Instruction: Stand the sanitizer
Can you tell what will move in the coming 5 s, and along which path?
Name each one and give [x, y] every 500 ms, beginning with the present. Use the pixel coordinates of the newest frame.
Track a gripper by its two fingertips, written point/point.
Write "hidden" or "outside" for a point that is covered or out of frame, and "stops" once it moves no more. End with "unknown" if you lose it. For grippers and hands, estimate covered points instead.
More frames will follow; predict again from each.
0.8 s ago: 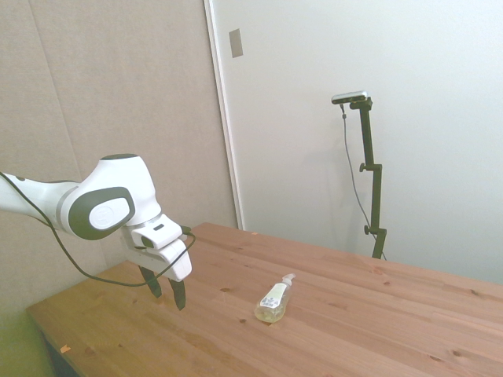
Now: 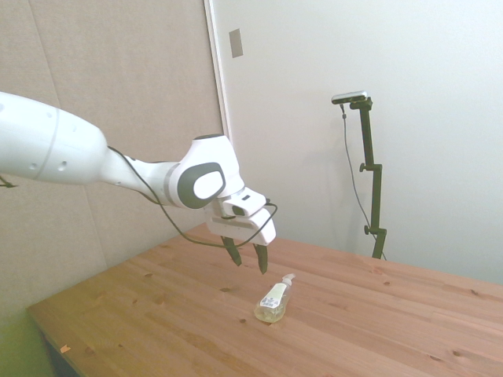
clear sanitizer pump bottle: [274, 300] [274, 300] [274, 300] [274, 300] [275, 301] [273, 292] [277, 263] [286, 243] [292, 247] [288, 255] [286, 256]
gripper: [261, 271]/[238, 264] [288, 270]/[265, 265] [300, 278]/[277, 273] [303, 281]/[280, 275] [298, 281]/[287, 278] [297, 274]/[295, 273] [290, 230]/[290, 230] [298, 209]/[297, 209] [289, 220]/[289, 220] [288, 227]/[288, 226] [285, 232]/[282, 229]

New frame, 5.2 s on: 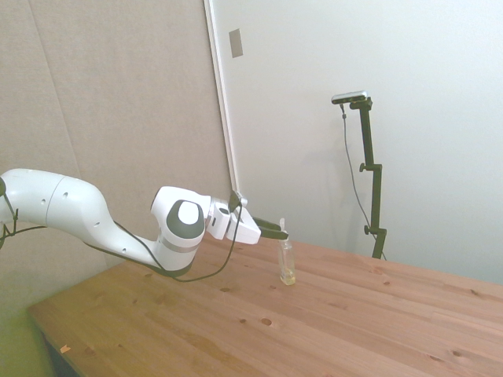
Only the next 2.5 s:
gripper: [284, 235]/[279, 229] [280, 234]/[271, 225] [266, 244]/[254, 235] [239, 259]/[223, 251] [216, 269]/[198, 262] [209, 283]/[188, 276]

